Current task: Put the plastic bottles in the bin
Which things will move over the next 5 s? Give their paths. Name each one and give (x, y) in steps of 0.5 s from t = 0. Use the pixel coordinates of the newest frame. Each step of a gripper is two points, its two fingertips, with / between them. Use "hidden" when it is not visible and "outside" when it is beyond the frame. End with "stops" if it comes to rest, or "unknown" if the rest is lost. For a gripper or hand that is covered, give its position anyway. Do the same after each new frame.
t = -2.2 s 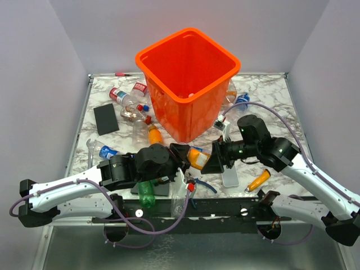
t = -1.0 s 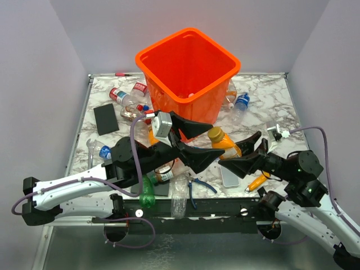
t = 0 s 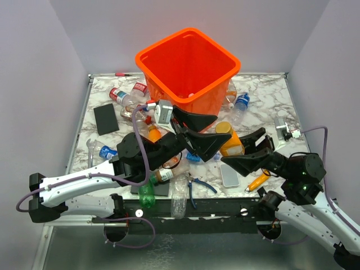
small orange juice bottle: (229, 141) (228, 139) (201, 78) (195, 61) (188, 94) (188, 94) (188, 94) (188, 94) (188, 94) (188, 94) hidden
blue-label bottle with white cap: (240, 107) (240, 107) (240, 107) (240, 107) (240, 107) (240, 107) (240, 107) (240, 107) (242, 109) (269, 98) (252, 117)
robot's left gripper: (217, 117)/(230, 133) (227, 122)/(232, 130) (190, 57)/(202, 62) (186, 34)/(200, 37) (170, 36)/(198, 41) (143, 103)/(166, 112) (134, 124)/(155, 128) (135, 124)/(156, 128) (135, 124)/(156, 127) (134, 121)/(154, 123) (192, 87)/(203, 98)
robot's right gripper: (222, 155)/(222, 141) (220, 156)/(220, 140) (233, 152)/(239, 137) (237, 141)/(251, 139) (243, 136)/(259, 140) (236, 128)/(254, 137) (239, 106)/(250, 119) (236, 107)/(247, 118) (237, 115)/(244, 122) (256, 111)/(263, 115) (240, 143)/(244, 136)

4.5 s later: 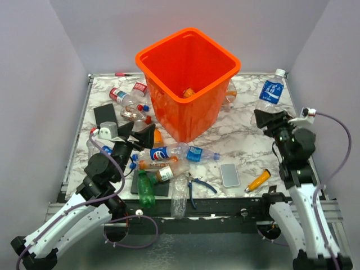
blue-label bottle with white cap: (269, 98) (252, 117) (242, 129) (241, 131) (241, 132) (215, 105) (186, 80) (170, 53) (164, 48) (171, 75) (180, 96)
robot's left gripper: (134, 121)/(154, 123) (190, 87)/(202, 98) (234, 98)/(241, 115) (244, 102)/(247, 108) (245, 105)/(249, 111) (207, 77)/(213, 83) (164, 59)/(174, 64) (144, 19)/(154, 19) (152, 22)/(160, 21) (157, 34)/(179, 34) (125, 65)/(149, 65)
robot's right gripper: (256, 111)/(263, 115) (240, 143)/(245, 135) (238, 148)/(240, 139) (238, 150)/(240, 141) (238, 154)/(242, 138) (254, 142)/(263, 129) (249, 133)/(258, 133) (249, 139)/(255, 145) (250, 144)/(262, 150) (254, 142)/(268, 148) (241, 137)/(254, 144)

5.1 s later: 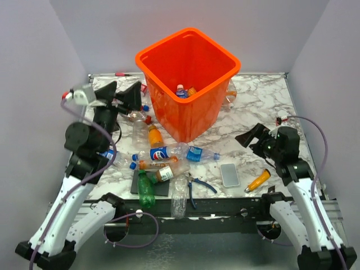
large orange-label bottle: (227, 93) (227, 93) (227, 93) (225, 93) (224, 93) (223, 93) (223, 93) (223, 93) (222, 94) (241, 80) (264, 90)
robot's left gripper: (118, 79)/(141, 79) (110, 119)/(130, 115) (104, 121)/(124, 115) (104, 120)/(124, 115) (105, 120)/(125, 115) (104, 120)/(124, 115) (105, 120)/(125, 114) (105, 120)/(124, 114) (104, 120)/(124, 113) (103, 120)/(122, 114) (114, 106)/(134, 103)
robot's right gripper: (237, 137)/(250, 145) (237, 122)/(248, 134) (230, 107)/(238, 116) (228, 104)/(234, 111) (229, 107)/(232, 109) (231, 103)/(238, 112) (236, 102)/(238, 110) (234, 102)/(235, 108) (233, 103)/(234, 107) (254, 90)/(255, 94) (287, 107)/(292, 112)

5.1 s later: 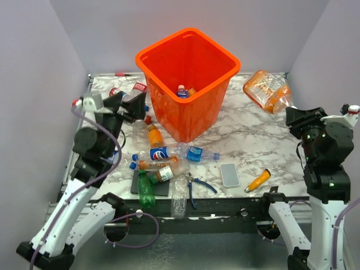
large orange-label bottle: (268, 93) (231, 141) (215, 161) (210, 163) (206, 164) (208, 151) (198, 112) (215, 105) (221, 103) (226, 115) (223, 118)
robot's left gripper: (123, 93)/(144, 93) (206, 102)/(215, 127) (213, 137)/(216, 161) (208, 153)/(207, 170) (209, 159)/(207, 171) (211, 154)/(210, 161) (197, 110)/(198, 117) (212, 103)/(213, 109) (219, 97)/(220, 105) (202, 68)/(210, 84) (220, 75)/(229, 84)
robot's right gripper: (288, 108)/(293, 113) (262, 135)/(267, 136) (240, 166)/(243, 163) (237, 156)/(239, 151) (232, 145)/(233, 139) (233, 147)/(237, 126) (236, 142)/(238, 125) (232, 124)/(230, 108) (219, 132)/(215, 118) (223, 143)/(226, 125) (221, 147)/(225, 130)

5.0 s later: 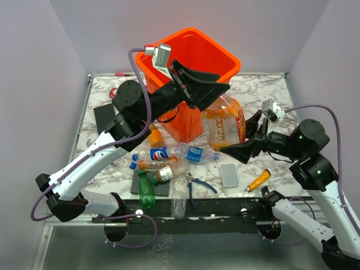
large orange-label bottle: (223, 119) (226, 120) (223, 117) (214, 91) (208, 46) hidden hidden hidden hidden hidden hidden
robot's left gripper: (220, 76)/(229, 84) (214, 79)/(229, 88) (220, 84)/(225, 87) (199, 50)/(205, 53) (190, 16)/(200, 18) (212, 39)/(221, 43) (198, 30)/(227, 41) (113, 83)/(140, 81) (125, 135)/(146, 131) (127, 141)/(146, 135) (128, 141)/(146, 135)
robot's right gripper: (221, 147)/(225, 130) (222, 147)/(227, 129) (221, 146)/(226, 129) (239, 156)/(246, 133) (246, 150)/(259, 138) (250, 146)/(264, 139) (250, 142)/(266, 138) (225, 148)/(241, 146) (214, 154)/(228, 160) (213, 149)/(223, 158) (212, 147)/(221, 156)

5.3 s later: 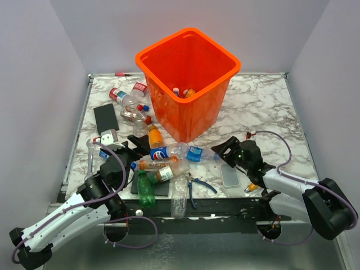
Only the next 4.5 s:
crushed bottle with light blue label: (198, 154) (202, 150) (210, 146) (213, 147) (214, 147) (216, 143) (224, 138) (231, 148) stops
robot's right gripper: (212, 148)/(220, 155) (216, 151)/(218, 153) (232, 141)/(239, 146) (231, 140)/(242, 151) (229, 147)/(235, 161) (230, 144)/(233, 151) (238, 119)/(246, 123) (243, 126)/(252, 126) (238, 136)/(249, 137) (234, 130)/(251, 137)

